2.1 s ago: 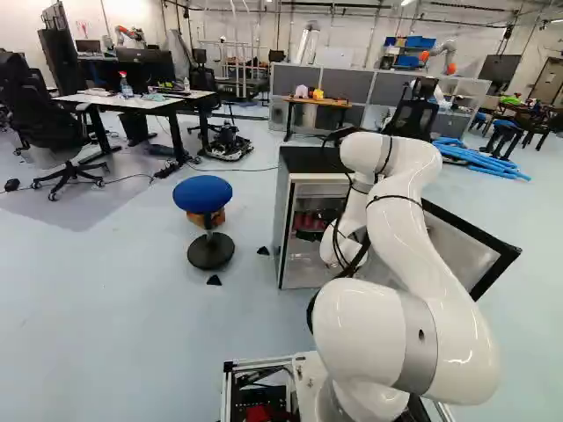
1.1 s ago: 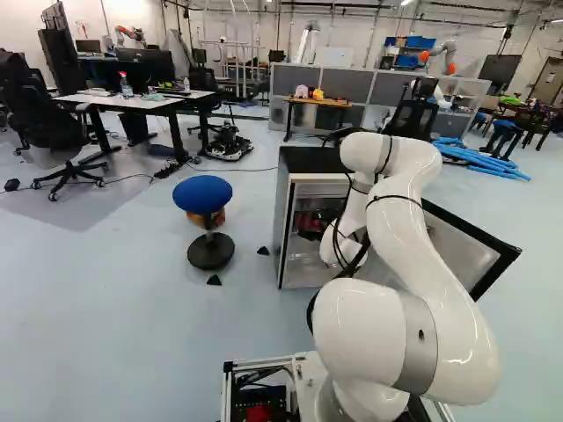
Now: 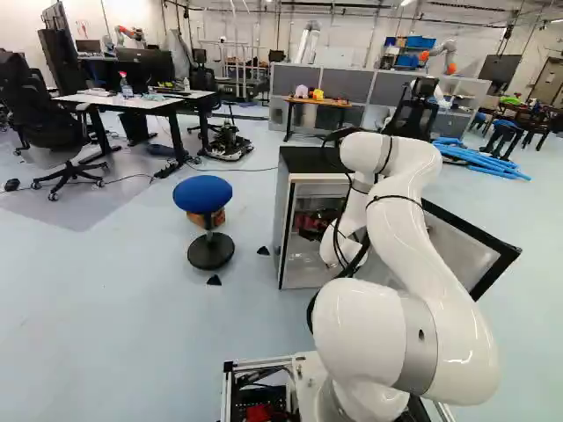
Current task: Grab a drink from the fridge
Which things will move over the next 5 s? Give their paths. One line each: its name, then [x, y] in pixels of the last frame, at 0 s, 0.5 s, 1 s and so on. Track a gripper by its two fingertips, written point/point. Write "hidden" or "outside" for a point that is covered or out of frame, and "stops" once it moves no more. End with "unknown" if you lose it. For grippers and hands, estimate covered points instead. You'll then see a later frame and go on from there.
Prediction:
robot's right gripper: [296, 227]/[311, 224] [294, 227]/[308, 224] [292, 226]/[306, 222] [292, 224]/[306, 221] [292, 222]/[305, 218] [291, 220]/[305, 216] [290, 218]/[304, 214] [292, 216]/[300, 214] [292, 217]/[300, 214] [293, 219]/[301, 217] [296, 219]/[304, 217]

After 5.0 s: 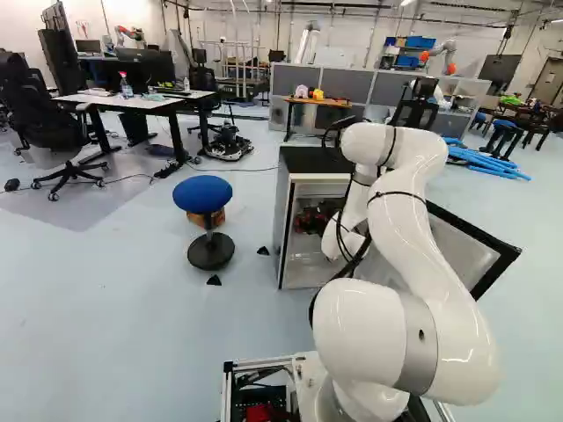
red soda can: [310, 219] [313, 221] [317, 223] [324, 225] [332, 224] [337, 219] [340, 212] [342, 208] [343, 205] [343, 200] [342, 190]
robot's right gripper: [295, 219]/[303, 217] [299, 220]/[307, 218] [307, 220]/[316, 219] [316, 220]/[326, 221] [324, 219]/[335, 220] [330, 212]/[342, 213] [332, 204]/[344, 205] [333, 199]/[346, 200] [334, 198]/[347, 198] [335, 194]/[348, 194] [334, 184]/[347, 183]

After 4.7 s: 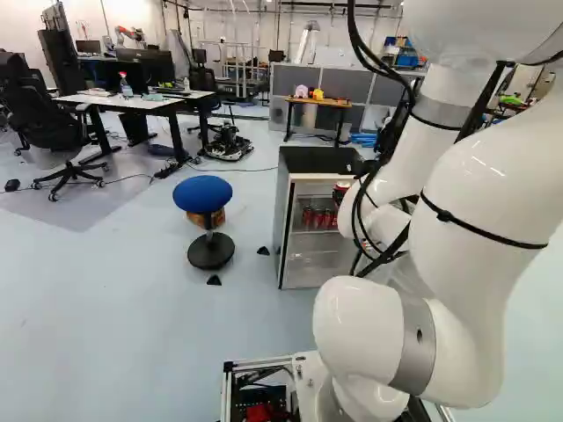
red soda can: [342, 196] [342, 185] [341, 176] [340, 168] [339, 164] hidden hidden [328, 150] [327, 150] [325, 149] [323, 152]
robot's right gripper: [335, 189]/[347, 189] [334, 179]/[347, 178] [333, 169]/[346, 169] [333, 162]/[346, 162] [332, 156]/[344, 155] [329, 150]/[341, 149] [327, 146]/[339, 145] [325, 142]/[336, 142] [321, 143]/[332, 143] [320, 142]/[331, 143] [318, 148]/[328, 149]

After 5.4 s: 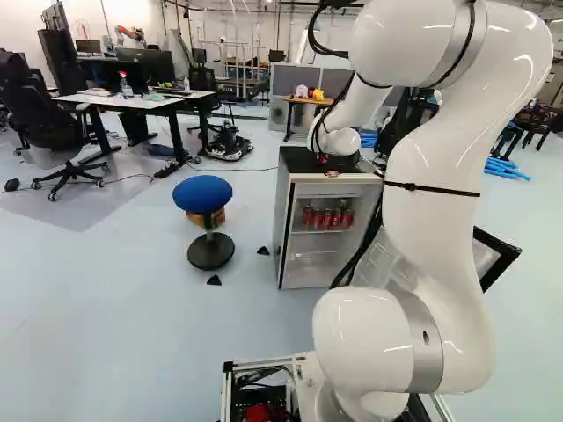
robot's right gripper: [317, 147]/[328, 148] [317, 148]/[327, 149] [315, 148]/[330, 150] [309, 148]/[338, 151] [313, 152]/[343, 155] [323, 156]/[354, 160] [336, 160]/[369, 165] [349, 164]/[384, 170] [363, 169]/[399, 177] [375, 174]/[413, 186] [385, 176]/[425, 193]

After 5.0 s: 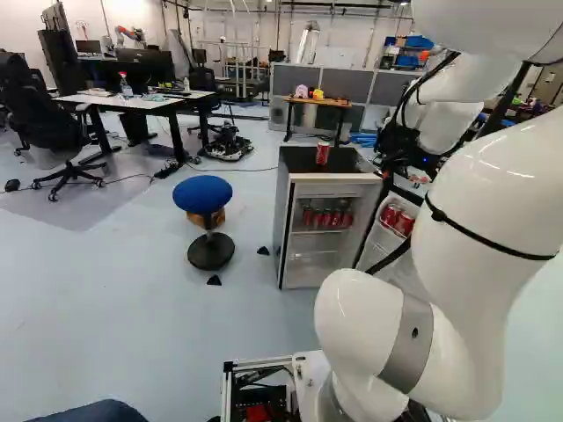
mini fridge door: [428, 263] [428, 263] [428, 263] [428, 263] [428, 263] [428, 263] [428, 263] [428, 263] [425, 264] [412, 268] [394, 271]
robot's right gripper: [385, 176]/[425, 193] [394, 182]/[433, 203] [407, 182]/[446, 203] [417, 182]/[456, 204] [423, 182]/[461, 204] [424, 186]/[460, 207] [421, 193]/[456, 213] [419, 198]/[453, 220] [417, 203]/[452, 225] [417, 206]/[453, 229] [418, 209]/[454, 233]

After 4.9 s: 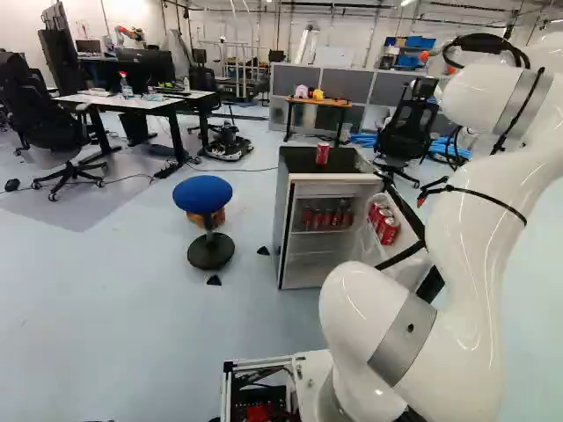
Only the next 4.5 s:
mini fridge door: [399, 271] [379, 271] [361, 268] [348, 263] [343, 258] [341, 256] stops
robot's right gripper: [418, 208]/[454, 232] [417, 212]/[454, 237] [417, 222]/[459, 247] [421, 233]/[469, 255] [426, 240]/[478, 253] [425, 240]/[476, 243] [417, 236]/[463, 230] [406, 237]/[448, 226] [392, 233]/[428, 217] [376, 227]/[407, 209]

